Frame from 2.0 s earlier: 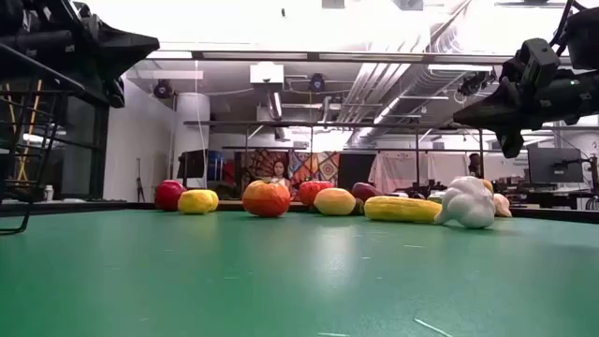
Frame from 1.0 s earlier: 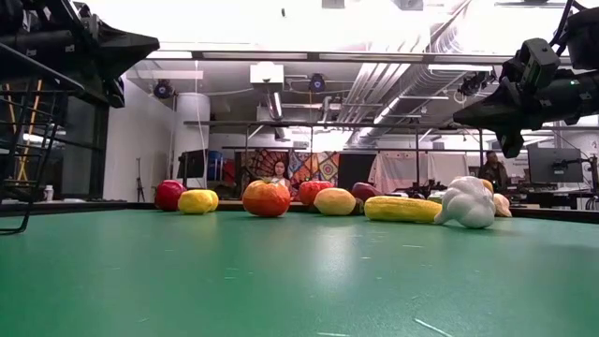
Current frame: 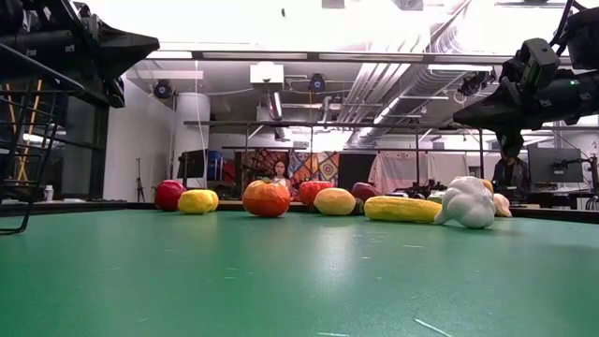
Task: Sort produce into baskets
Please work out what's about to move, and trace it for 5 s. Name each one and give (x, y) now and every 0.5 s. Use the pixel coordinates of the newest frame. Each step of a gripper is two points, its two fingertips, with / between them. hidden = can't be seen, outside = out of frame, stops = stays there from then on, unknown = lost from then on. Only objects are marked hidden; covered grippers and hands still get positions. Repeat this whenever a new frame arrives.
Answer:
yellow corn cob: (403, 209) (403, 209) (403, 209) (403, 209) (403, 209) (403, 209) (403, 209) (416, 145) hidden hidden hidden
robot's right gripper: (453, 121)/(453, 121) (453, 121)/(453, 121) (453, 121)/(453, 121) outside (401, 91)/(401, 92) (380, 155)/(395, 162) (390, 220)/(403, 213) (409, 143)/(413, 145) outside outside outside

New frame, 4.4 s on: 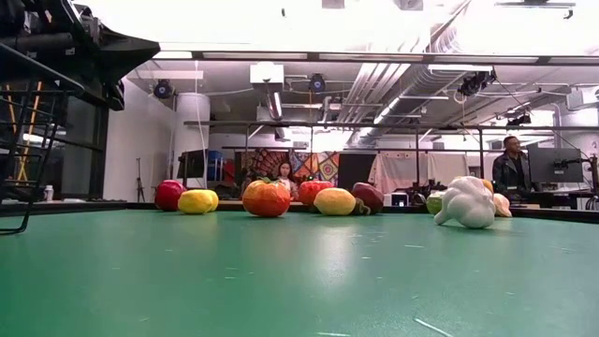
robot's right gripper: outside outside (299, 35)/(312, 73) (206, 100)/(220, 111) (228, 122)/(243, 131) (293, 157)/(311, 157) (308, 164)/(327, 169) (299, 160)/(317, 166) (291, 157)/(314, 167) (305, 168)/(330, 172) (303, 169)/(330, 174)

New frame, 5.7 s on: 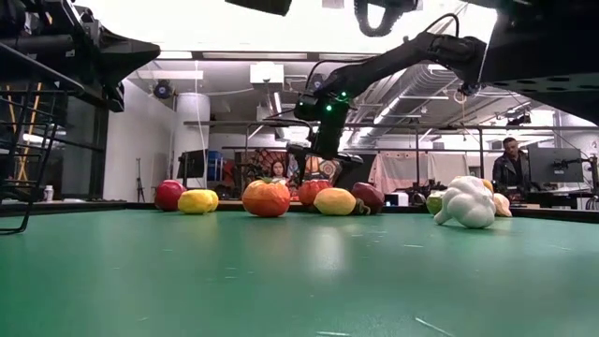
red tomato: (316, 195) (313, 195) (313, 142) (314, 110) hidden hidden hidden hidden hidden hidden hidden
robot's right gripper: (302, 190)/(331, 195) (304, 191)/(324, 195) (301, 163)/(319, 168) (345, 38)/(351, 56) outside outside outside outside (423, 49)/(453, 73) (448, 166)/(470, 159) (489, 220)/(506, 203)

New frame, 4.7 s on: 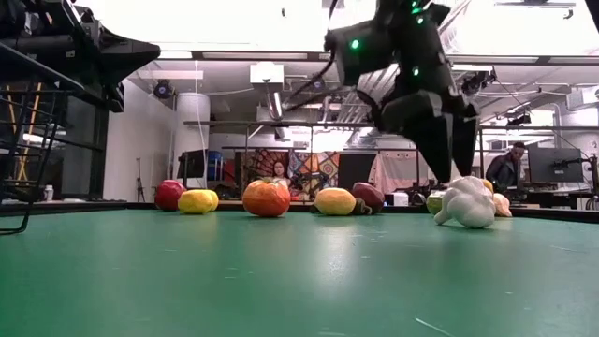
white garlic bulb: (467, 203) (455, 198) (464, 157) (540, 6) hidden hidden hidden hidden hidden hidden hidden
robot's left gripper: (160, 51)/(160, 51) (160, 51)/(160, 51) (160, 51)/(160, 51) (160, 51)/(160, 51) (160, 51)/(160, 51) (160, 51)/(160, 51) (146, 4)/(146, 3) (195, 42)/(196, 41) (188, 157)/(196, 150) (185, 185)/(189, 191) (196, 176)/(197, 187)
robot's right gripper: (447, 184)/(468, 176) (488, 222)/(501, 208) (464, 187)/(471, 180) outside outside outside outside outside/(535, 0) outside/(503, 18) outside/(489, 25) outside/(483, 26)

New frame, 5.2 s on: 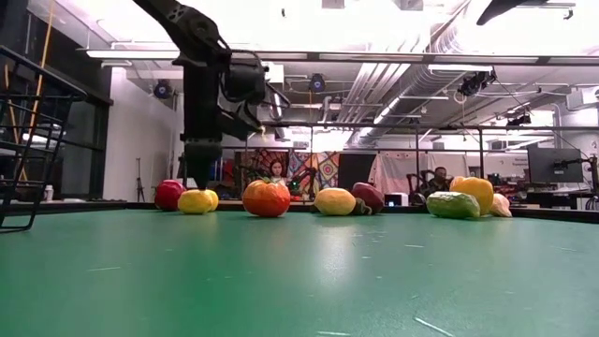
yellow ridged fruit: (196, 201) (195, 195) (195, 190) (134, 113) (47, 5) hidden hidden hidden hidden hidden hidden
robot's left gripper: (200, 180)/(202, 192) (196, 192)/(197, 209) (190, 196)/(189, 204) (216, 116)/(218, 114) outside outside (234, 106)/(251, 79) (269, 162)/(288, 145) (292, 141)/(307, 121) (302, 132)/(318, 113) (275, 153)/(296, 140)
robot's right gripper: outside/(478, 26) outside/(477, 26) (444, 0)/(475, 33) (443, 1)/(471, 33) (444, 1)/(470, 32) outside/(467, 31) (393, 5)/(426, 36) (392, 6)/(426, 37) (391, 8)/(425, 38) (385, 15)/(421, 44) (385, 16)/(421, 45)

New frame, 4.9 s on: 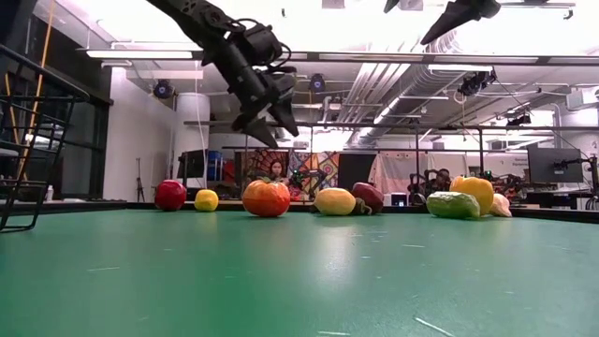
orange-red tomato: (266, 198) (266, 198) (245, 198) (220, 194) (240, 149) (320, 40) hidden hidden hidden hidden hidden
robot's left gripper: (277, 150)/(296, 138) (269, 188)/(290, 179) (251, 218)/(273, 215) (234, 215)/(246, 215) (249, 186)/(258, 182) (355, 53)/(359, 15) outside outside outside outside (43, 39)/outside
robot's right gripper: (385, 16)/(421, 45) (387, 18)/(423, 46) (390, 21)/(426, 48) (391, 22)/(427, 48) (391, 22)/(427, 48) outside/(445, 19) outside/(440, 21) outside/(420, 26) stops

